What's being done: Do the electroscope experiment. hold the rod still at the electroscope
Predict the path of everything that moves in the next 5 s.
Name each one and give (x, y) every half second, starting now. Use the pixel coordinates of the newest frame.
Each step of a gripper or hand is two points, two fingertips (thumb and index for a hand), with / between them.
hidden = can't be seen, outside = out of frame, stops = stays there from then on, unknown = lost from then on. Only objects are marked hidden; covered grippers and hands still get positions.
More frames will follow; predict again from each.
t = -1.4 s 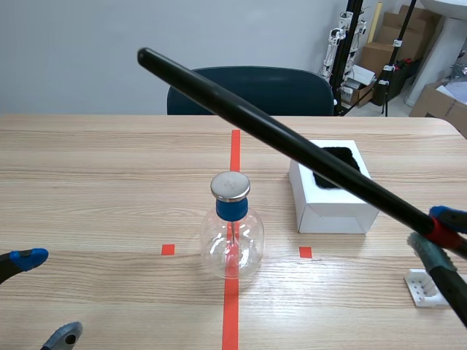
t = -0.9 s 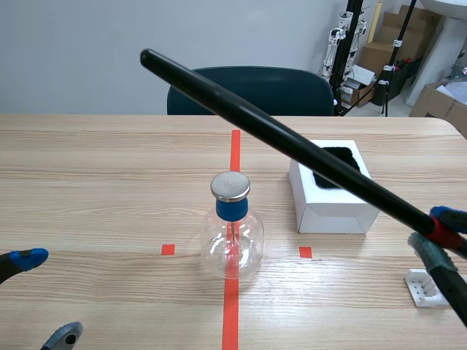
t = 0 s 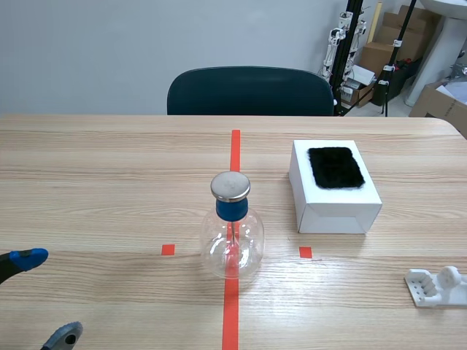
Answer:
black rod with red tape: hidden (427, 1) (320, 101) (304, 122) (302, 133) (309, 136) stops
human hand: outside outside outside outside outside (137, 114)/(173, 113) (171, 146)/(197, 148) (196, 175)/(219, 180) (193, 174)/(215, 180) outside outside
robot's right gripper: outside outside (390, 90)/(391, 79) (363, 111)/(363, 102) (369, 111)/(369, 102) (376, 113)/(375, 104) stops

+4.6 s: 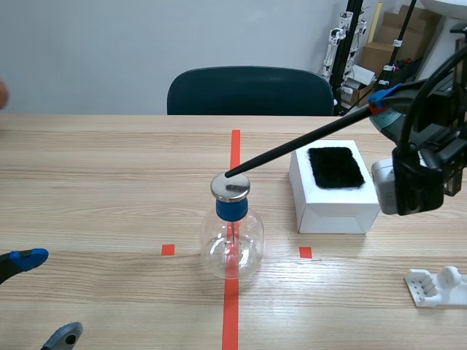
black rod with red tape: (309, 138) (309, 138) (309, 138) (314, 143) (364, 170) (406, 202) (393, 213) (380, 223) (369, 232) (368, 234) (367, 241)
robot's right gripper: (374, 114)/(373, 106) (374, 114)/(373, 106) (374, 114)/(373, 106) (381, 120)/(381, 110) (461, 181)/(464, 169) outside outside outside outside outside outside

